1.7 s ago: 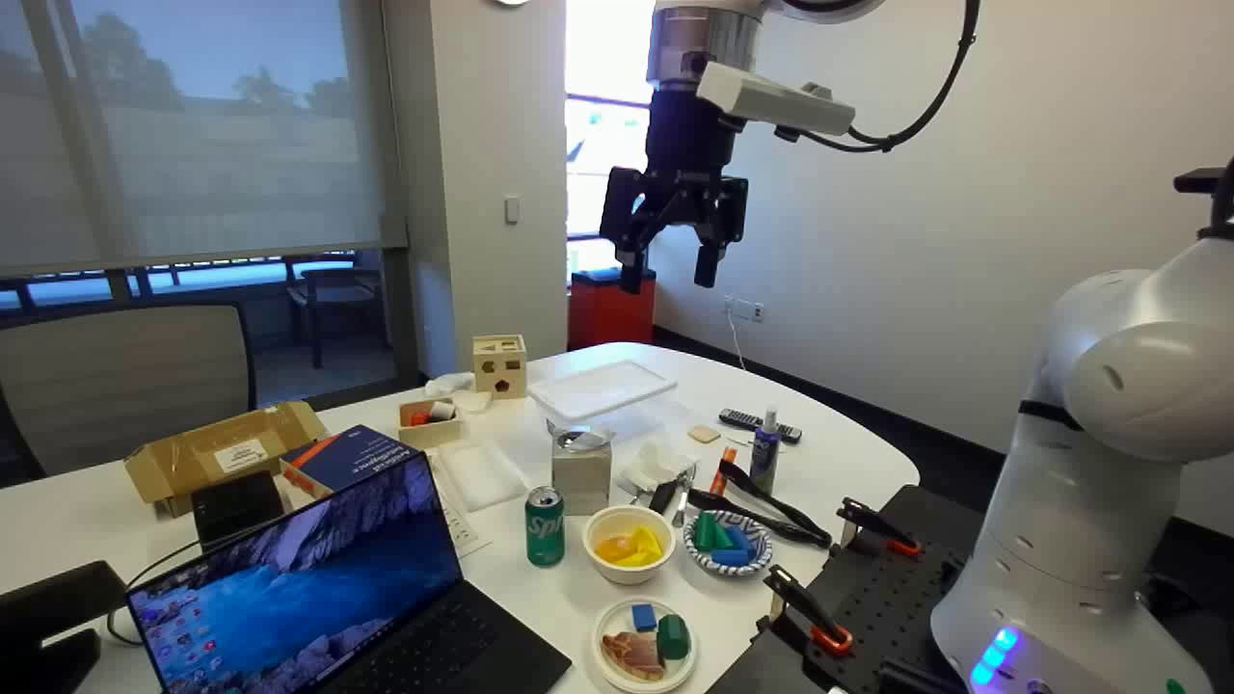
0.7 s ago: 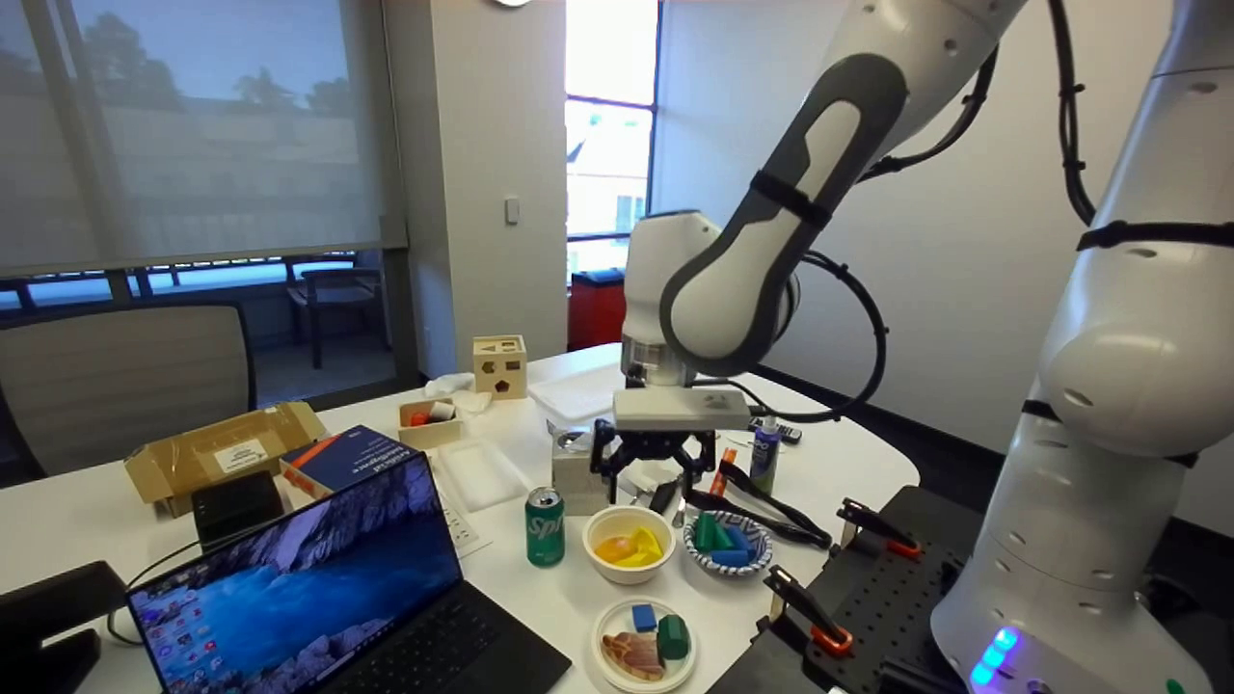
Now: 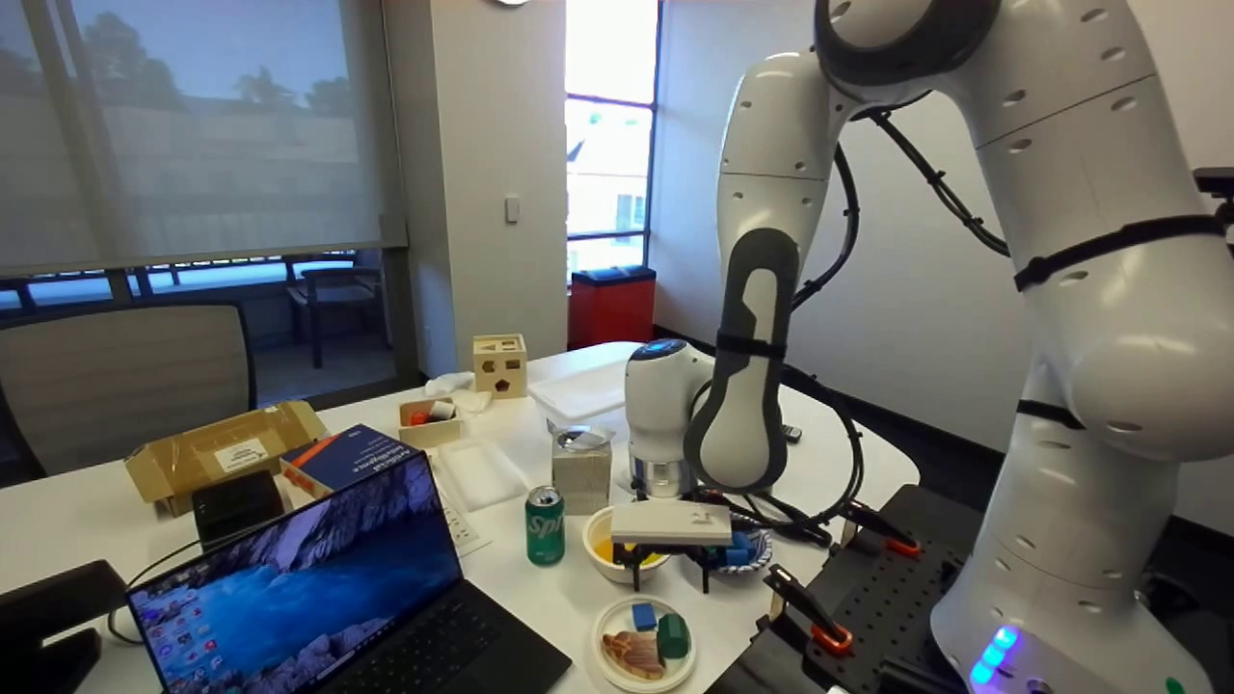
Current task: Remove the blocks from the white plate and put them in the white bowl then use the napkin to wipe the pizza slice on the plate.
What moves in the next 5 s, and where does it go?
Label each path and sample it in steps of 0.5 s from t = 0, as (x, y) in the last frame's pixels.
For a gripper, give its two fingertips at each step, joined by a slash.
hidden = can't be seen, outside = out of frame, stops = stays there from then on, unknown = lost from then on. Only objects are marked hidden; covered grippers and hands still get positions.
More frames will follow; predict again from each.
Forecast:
green cylinder block: (673, 636) (673, 636) (665, 633) (655, 603) (645, 554) (637, 517) (640, 530) (642, 538) hidden hidden hidden
gripper: (701, 584)/(639, 583) (697, 640)/(637, 634) (677, 649)/(648, 644) (672, 648)/(642, 644) (649, 591)/(619, 585) (646, 527)/(620, 522) (649, 528)/(600, 519) (656, 556)/(599, 548) (671, 590)/(611, 584) (669, 598)/(611, 593) (666, 615)/(611, 610)

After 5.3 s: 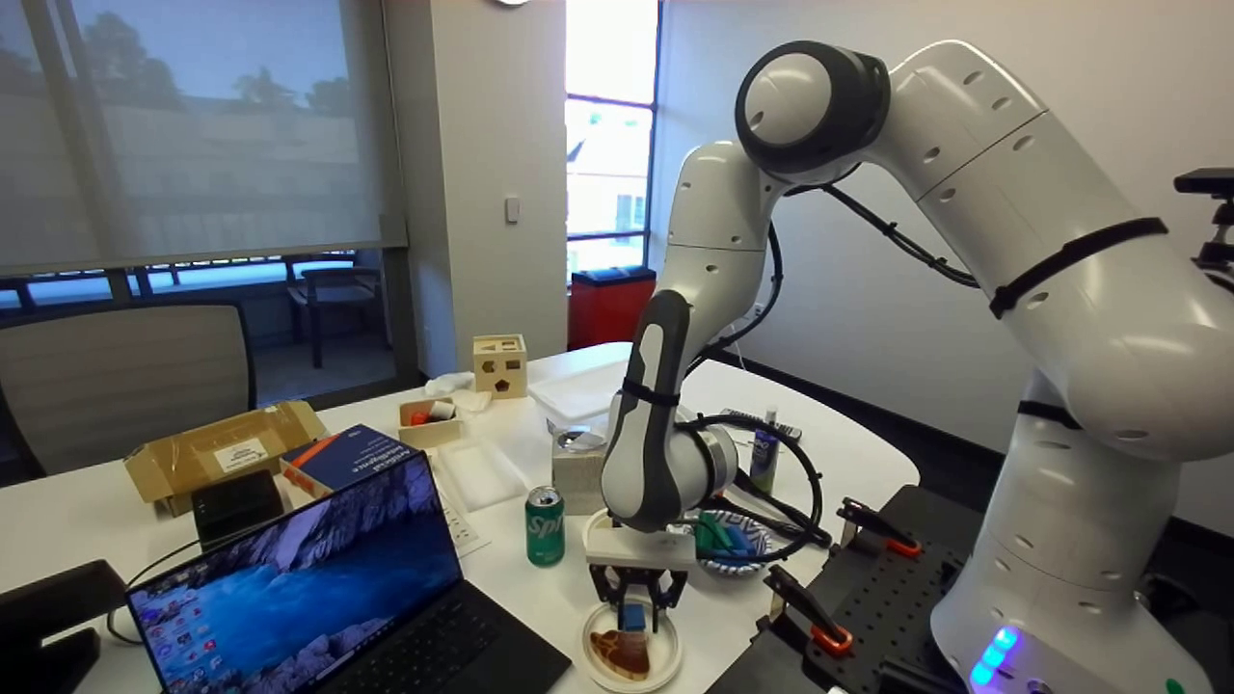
blue cube block: (632, 617) (629, 610) (610, 563) (603, 546) stops
gripper: (654, 625)/(621, 623) (643, 623)/(623, 622) (619, 582)/(598, 581) (622, 535)/(603, 533) (624, 544)/(599, 540) (636, 529)/(586, 518) (664, 476)/(619, 461) (681, 458)/(641, 443) (683, 469)/(644, 457) (680, 477)/(645, 464) (676, 481)/(645, 467)

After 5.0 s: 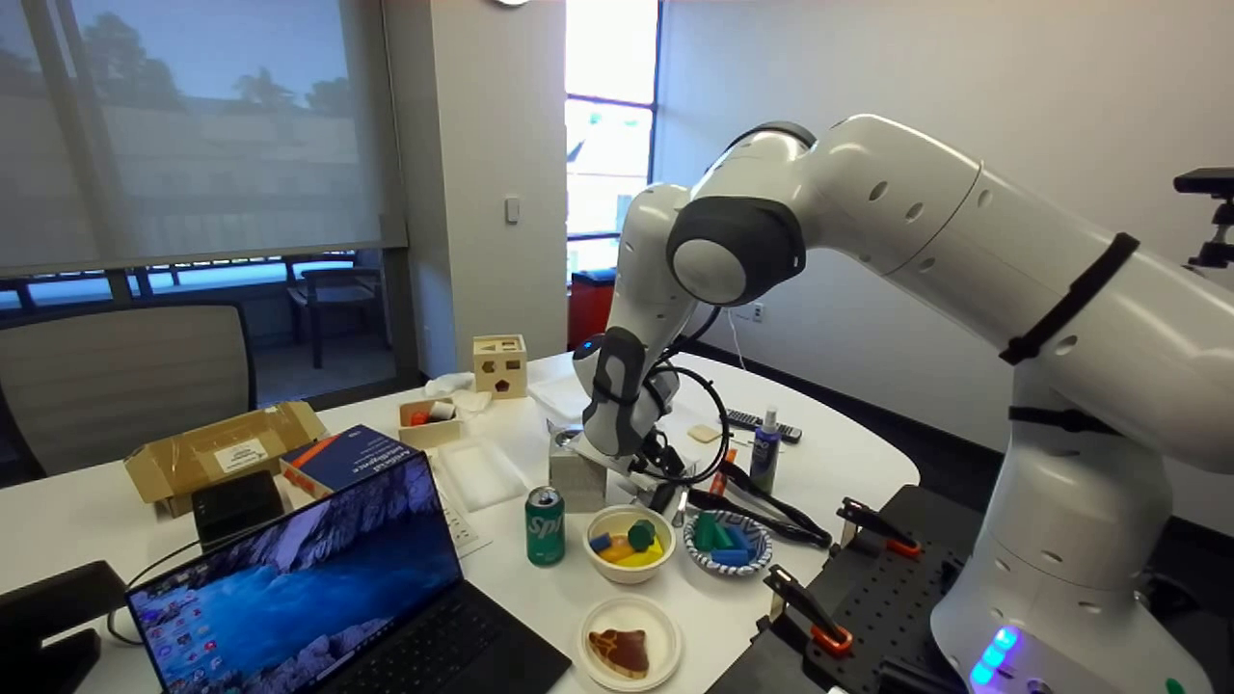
white napkin: (656, 468) (656, 469) (656, 472) (658, 476) (658, 482) (648, 484) (626, 508) (613, 549) (630, 581) (647, 613) (651, 631)
gripper: (676, 481)/(645, 467) (665, 479)/(650, 472) (657, 482)/(657, 482) (656, 483)/(656, 483) (657, 459)/(656, 459) (638, 443)/(638, 442) (621, 451)/(621, 451) (606, 508)/(605, 508) (671, 535)/(670, 535) (678, 551)/(677, 550) (666, 561)/(665, 560)

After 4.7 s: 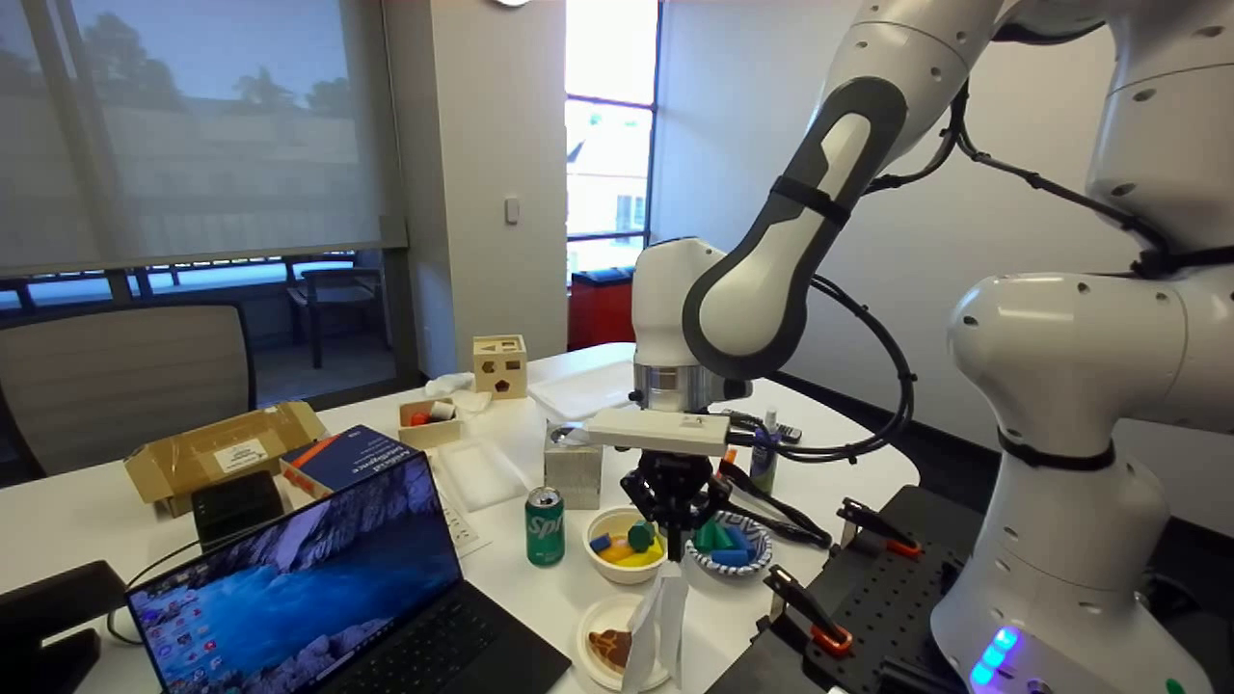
gripper: (674, 555)/(673, 555) (660, 570)/(659, 570) (648, 587)/(647, 587) (616, 623)/(615, 623) (610, 674)/(610, 674) (585, 663)/(584, 663) (628, 641)/(628, 641) (632, 656)/(631, 656) (627, 656)/(626, 656) (633, 640)/(632, 640) (645, 640)/(644, 640)

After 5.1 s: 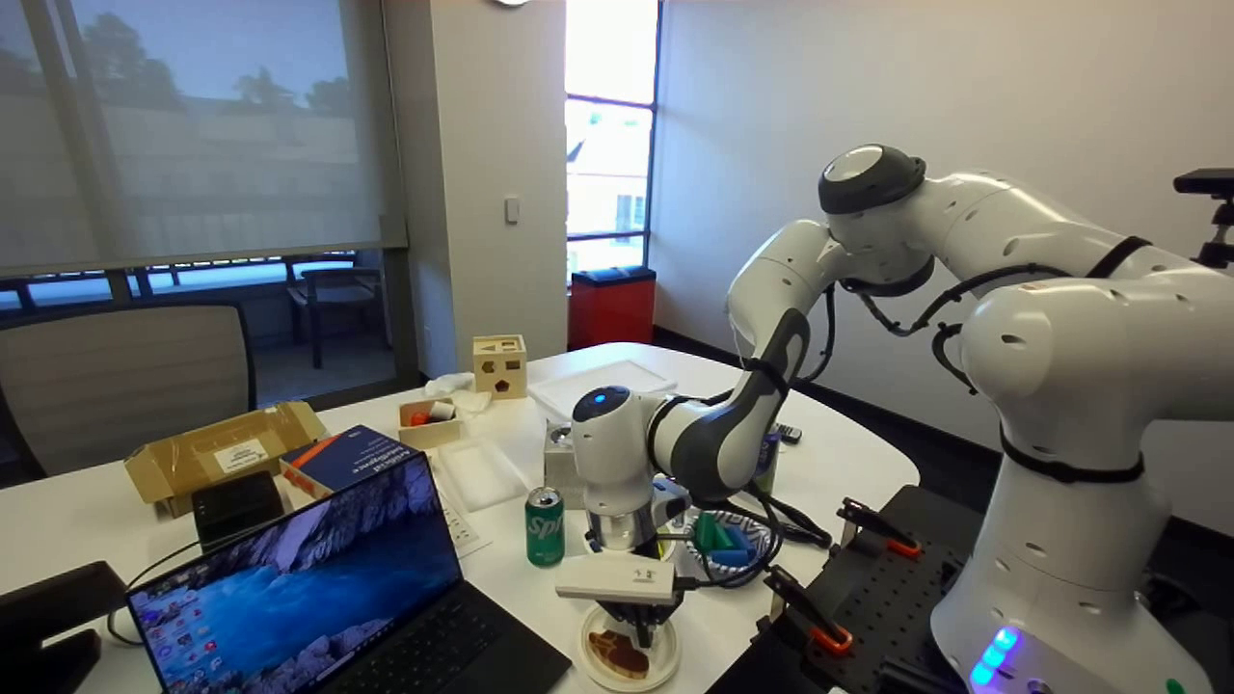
white napkin: (644, 628) (639, 632) (632, 607) (623, 625) (627, 601) (619, 554) (614, 499) (620, 476) (629, 466) stops
gripper: (643, 644)/(643, 644) (633, 649)/(632, 649) (606, 614)/(605, 614) (609, 647)/(609, 647) (591, 620)/(591, 620) (605, 496)/(605, 496) (622, 424)/(622, 424) (631, 412)/(630, 412) (651, 409)/(650, 409) (655, 406)/(655, 406) (646, 416)/(641, 416)

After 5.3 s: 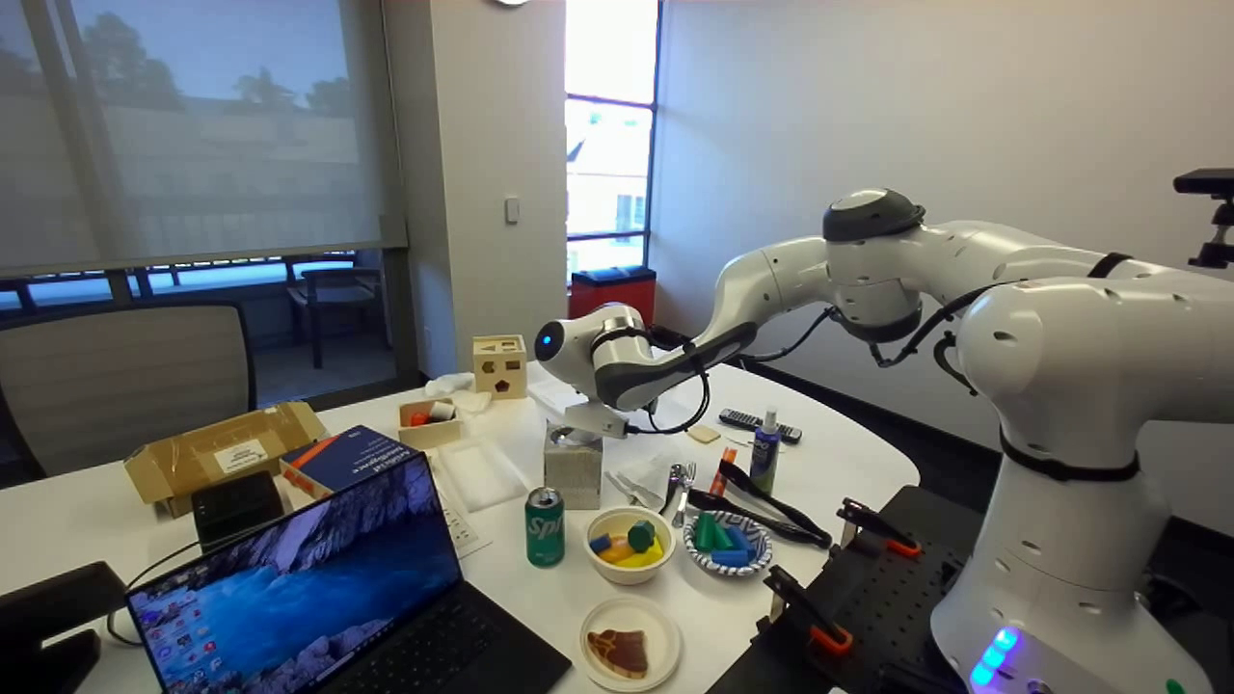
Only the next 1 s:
gripper: (649, 412)/(633, 409) (664, 402)/(626, 402) (676, 414)/(632, 419)

